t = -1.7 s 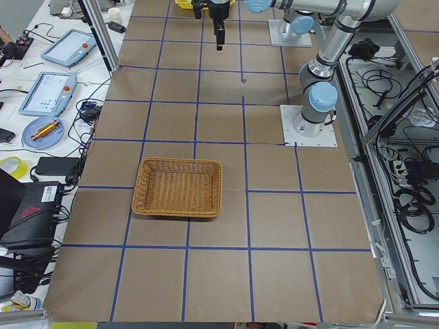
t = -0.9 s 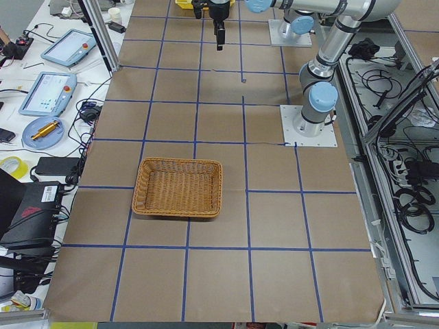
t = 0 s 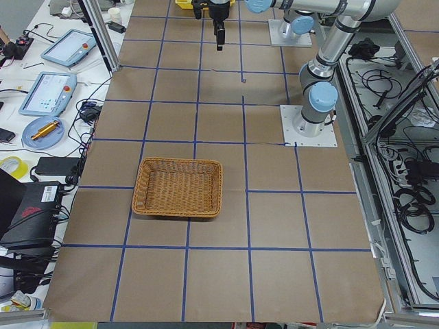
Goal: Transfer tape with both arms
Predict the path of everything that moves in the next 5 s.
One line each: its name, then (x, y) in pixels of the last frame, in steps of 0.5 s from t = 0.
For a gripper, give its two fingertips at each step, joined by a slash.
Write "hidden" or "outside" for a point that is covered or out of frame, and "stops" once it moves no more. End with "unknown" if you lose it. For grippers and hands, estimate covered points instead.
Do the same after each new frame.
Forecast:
yellow tape roll: hidden hidden hidden hidden hidden hidden hidden hidden hidden (187, 3) (189, 22)
robot's right gripper: outside (217, 1)/outside (211, 0)/outside outside outside outside (203, 4)/outside (205, 2)/outside outside (190, 9)/(191, 7) (186, 49)/(188, 47)

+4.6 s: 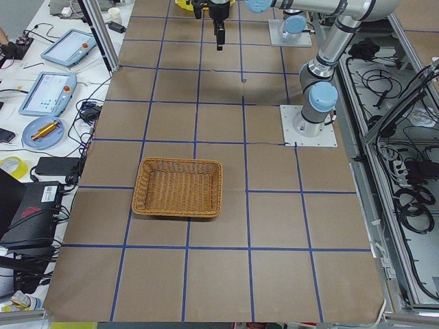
yellow tape roll: (187, 3) (190, 25) (192, 48) (194, 68) (194, 70) (194, 70) (194, 70) (192, 70) (190, 69) (184, 95) (177, 121)
robot's left gripper: (220, 51)/(217, 37) (220, 51)/(217, 37) (220, 51)/(217, 37) (220, 52)/(217, 38) (219, 52)/(216, 37) (216, 61)/(210, 48) (209, 70)/(199, 60) (202, 75)/(193, 67) (197, 75)/(195, 72) (182, 79)/(181, 76) (171, 127)/(172, 124)
robot's right gripper: (189, 14)/(190, 12) (186, 52)/(188, 51) (190, 66)/(191, 64) (193, 73)/(195, 70) (190, 63)/(194, 54) (194, 24)/(197, 15) (205, 11)/(208, 0) (204, 8)/outside (204, 3)/outside (207, 1)/outside (208, 0)/outside

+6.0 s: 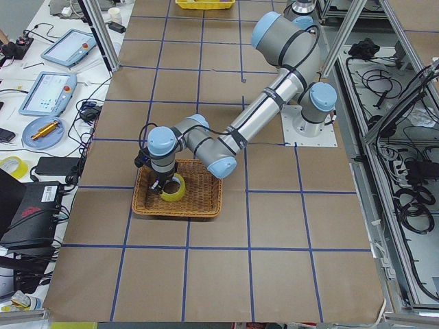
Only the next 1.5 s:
robot's left gripper: (162, 191)/(169, 182) (164, 141)/(175, 125) (181, 72)/(185, 58) (197, 46)/(197, 34)

